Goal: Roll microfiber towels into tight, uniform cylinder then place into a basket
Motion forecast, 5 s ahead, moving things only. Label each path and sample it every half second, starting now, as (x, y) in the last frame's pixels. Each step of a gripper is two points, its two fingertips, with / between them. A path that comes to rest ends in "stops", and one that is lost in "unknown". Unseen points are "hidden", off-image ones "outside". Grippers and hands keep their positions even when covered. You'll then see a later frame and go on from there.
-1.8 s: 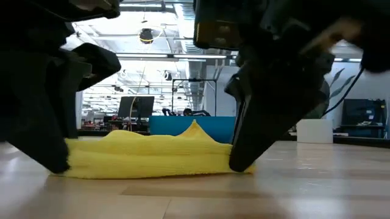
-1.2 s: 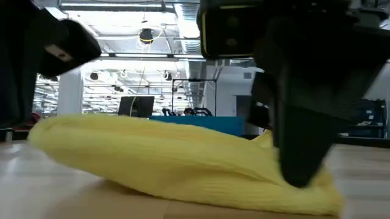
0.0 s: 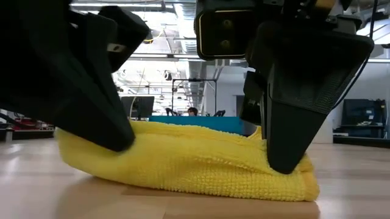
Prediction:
yellow microfiber towel: (188, 162) (205, 165) (202, 162) (205, 152) (206, 151) (204, 152) (200, 152) (201, 152) (198, 157) (191, 158) (188, 155)
left gripper: (123, 147)/(127, 140) (150, 157)/(157, 153) (149, 158)/(157, 153) (163, 151)/(170, 149) (169, 151)/(175, 148) (173, 151)/(178, 148) (175, 151)/(179, 147) (172, 151)/(176, 147) (148, 150)/(158, 146) (99, 133)/(126, 127) (69, 116)/(113, 107)
right gripper: (283, 172)/(273, 157) (279, 170)/(271, 156) (292, 162)/(282, 150) (318, 65)/(312, 61) (292, 117)/(273, 106) (277, 158)/(254, 142) (266, 169)/(254, 153) (253, 162)/(250, 152) (264, 168)/(260, 156) (273, 174)/(267, 159) (274, 174)/(267, 159)

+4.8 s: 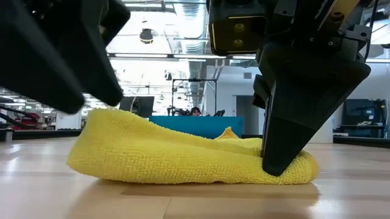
yellow microfiber towel: (188, 155) (189, 157) (200, 166) (229, 181) (225, 182) (233, 180) (243, 175) (248, 173) (247, 169) (248, 158) (231, 142)
left gripper: (73, 111)/(115, 103) (69, 136)/(113, 120) (92, 193)/(121, 159) (91, 195)/(112, 168) (20, 205)/(66, 176) (38, 203)/(76, 175) (100, 189)/(121, 168) (139, 181)/(148, 163) (145, 172)/(154, 155) (153, 145)/(160, 134) (131, 88)/(141, 82)
right gripper: (274, 174)/(267, 159) (273, 174)/(267, 159) (296, 176)/(286, 159) (389, 183)/(374, 160) (389, 180)/(389, 157) (376, 161)/(374, 143) (353, 137)/(348, 125) (344, 133)/(333, 126) (358, 162)/(338, 149) (368, 184)/(344, 161) (338, 176)/(321, 158)

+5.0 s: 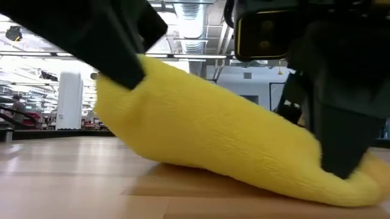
yellow microfiber towel: (232, 141) (222, 151) (225, 154) (228, 157) (244, 160) (271, 164) (281, 159) (284, 151) (281, 153) (271, 154) (264, 153)
left gripper: (134, 86)/(143, 82) (92, 105)/(119, 96) (98, 110)/(131, 103) (108, 114)/(145, 108) (132, 131)/(158, 124) (166, 157)/(165, 146) (185, 157)/(159, 152) (198, 153)/(164, 156) (200, 153)/(167, 157) (201, 154)/(171, 159) (202, 154)/(174, 161)
right gripper: (339, 176)/(322, 158) (332, 176)/(317, 158) (338, 177)/(322, 159) (345, 177)/(328, 159) (353, 178)/(334, 159) (364, 177)/(339, 158) (372, 152)/(343, 139) (373, 124)/(363, 125) (365, 151)/(346, 144) (328, 164)/(310, 154) (315, 159)/(303, 150)

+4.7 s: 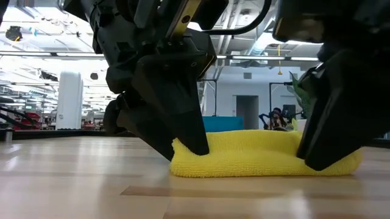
yellow microfiber towel: (264, 154) (263, 153) (258, 153) (254, 153) (254, 151) (253, 149) (254, 152) (254, 154) (253, 152) stops
left gripper: (202, 154)/(174, 161) (201, 154)/(174, 161) (201, 155)/(174, 161) (200, 155)/(177, 158) (194, 106)/(189, 104) (208, 98)/(212, 94) (210, 134)/(215, 131) (201, 149)/(206, 146) (198, 149)/(203, 146) stops
right gripper: (316, 168)/(303, 157) (315, 151)/(302, 144) (306, 143)/(295, 138) (292, 148)/(286, 144) (292, 151)/(287, 147) (292, 151)/(286, 147) (291, 151)/(285, 147) (289, 152)/(283, 148) (302, 108)/(297, 104) (367, 67)/(333, 67) (341, 141)/(308, 123)

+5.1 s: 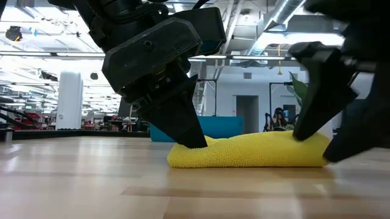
yellow microfiber towel: (252, 151) (250, 149) (249, 151) (248, 151) (245, 149) (241, 148) (241, 148) (243, 149) (262, 157) (272, 155) (257, 146)
left gripper: (197, 148)/(203, 146) (197, 148)/(203, 146) (197, 148)/(203, 146) (191, 144)/(195, 142) (172, 110)/(178, 107) (164, 94)/(173, 88) (185, 132)/(191, 123) (193, 157)/(196, 146) (187, 172)/(192, 156) (158, 156)/(168, 143) (137, 134)/(152, 127)
right gripper: (330, 160)/(300, 138) (310, 152)/(285, 134) (309, 158)/(285, 140) (304, 164)/(288, 147) (294, 162)/(287, 149) (290, 161)/(285, 148) (290, 161)/(285, 148) (291, 161)/(286, 148) (351, 168)/(332, 151) (389, 158)/(387, 144) (383, 142)/(367, 132)

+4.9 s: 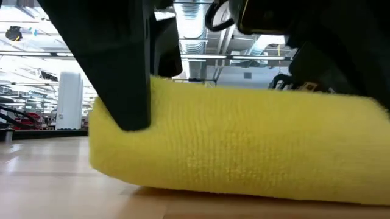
yellow microfiber towel: (258, 144) (252, 155) (246, 152) (240, 149) (238, 148) (238, 148) (239, 149) (245, 155) (248, 155) (246, 152) (241, 154)
left gripper: (135, 128)/(152, 123) (141, 156)/(151, 142) (122, 163)/(141, 144) (89, 163)/(121, 144) (36, 140)/(85, 133) (105, 128)/(142, 120) (163, 125)/(188, 115) (171, 157)/(188, 138) (176, 176)/(187, 152) stops
right gripper: (389, 140)/(375, 130) (357, 150)/(335, 140) (336, 156)/(319, 145) (319, 161)/(306, 148) (319, 161)/(306, 148) (320, 161)/(307, 149) (322, 159)/(307, 148) (328, 146)/(305, 141) (349, 109)/(317, 115) (374, 84)/(330, 92) (345, 136)/(307, 122)

